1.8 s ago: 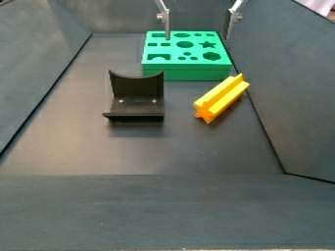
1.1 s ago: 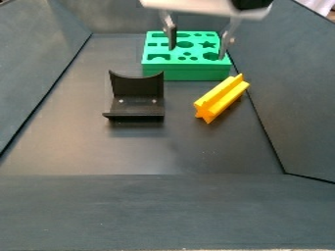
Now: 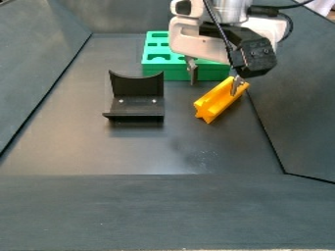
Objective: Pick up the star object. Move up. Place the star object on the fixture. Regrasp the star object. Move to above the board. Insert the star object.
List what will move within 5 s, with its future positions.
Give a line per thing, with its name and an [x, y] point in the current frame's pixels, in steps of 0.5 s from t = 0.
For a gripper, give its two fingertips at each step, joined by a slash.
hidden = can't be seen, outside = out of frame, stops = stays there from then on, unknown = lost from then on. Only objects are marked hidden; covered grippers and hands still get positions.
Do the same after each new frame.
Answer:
yellow star-shaped peg: [221, 98] [221, 98] [221, 98] [220, 98] [220, 95] [221, 90] [222, 83] [225, 65] [226, 48] [225, 30] [209, 24]
gripper: [195, 84]/[229, 93] [204, 88]/[238, 99] [205, 91]/[238, 101] [214, 95]/[229, 99] [215, 96]/[230, 101] [214, 94]/[230, 98] [217, 79]/[233, 84] [219, 64]/[236, 69] [224, 39]/[243, 43] [220, 24]/[241, 27] [198, 21]/[218, 23]

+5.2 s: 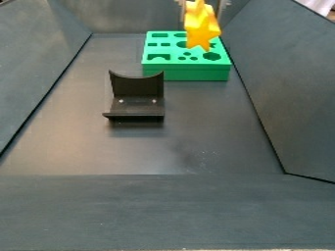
yellow star-shaped peg: [201, 24] [181, 24] [164, 26] [150, 26] [136, 25] [137, 50] [135, 71] [134, 76] stops
gripper: [189, 20]/[209, 22] [169, 20]/[189, 22] [153, 24]/[174, 26] [140, 23]/[160, 25] [126, 22]/[146, 23] [128, 48]/[147, 48] [126, 76]/[143, 75] [126, 76]/[143, 77] [112, 66]/[152, 66] [106, 35]/[150, 35] [103, 5]/[147, 3]

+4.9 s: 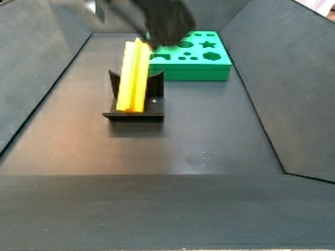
yellow star-shaped peg: [134, 76] [134, 76] [134, 76] [134, 76] [134, 76] [134, 76] [134, 76] [134, 76] [134, 76] [135, 74] [128, 52]
gripper: [104, 17]/[148, 15] outside outside outside outside outside outside [113, 21]/[156, 17] [116, 50]/[155, 48] [128, 64]/[144, 63] [120, 42]/[138, 41]

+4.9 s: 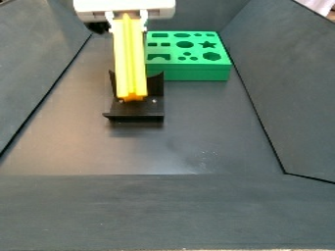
yellow star-shaped peg: [129, 58] [123, 29] [117, 7] [150, 1] hidden hidden hidden [183, 0] [191, 1] [206, 6] [207, 11]
gripper: [122, 48]/[140, 47] [113, 15]/[134, 15] outside outside outside outside outside outside outside outside outside

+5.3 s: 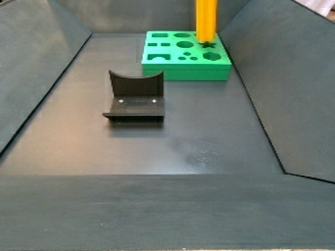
yellow star-shaped peg: [207, 13] [206, 16] [207, 16] [208, 17] [209, 18] [209, 18] [209, 18] [208, 20] [206, 22] stops
gripper: outside outside outside outside outside outside outside outside [202, 4]/[214, 4] [200, 9]/[212, 9] [200, 9]/[212, 10]

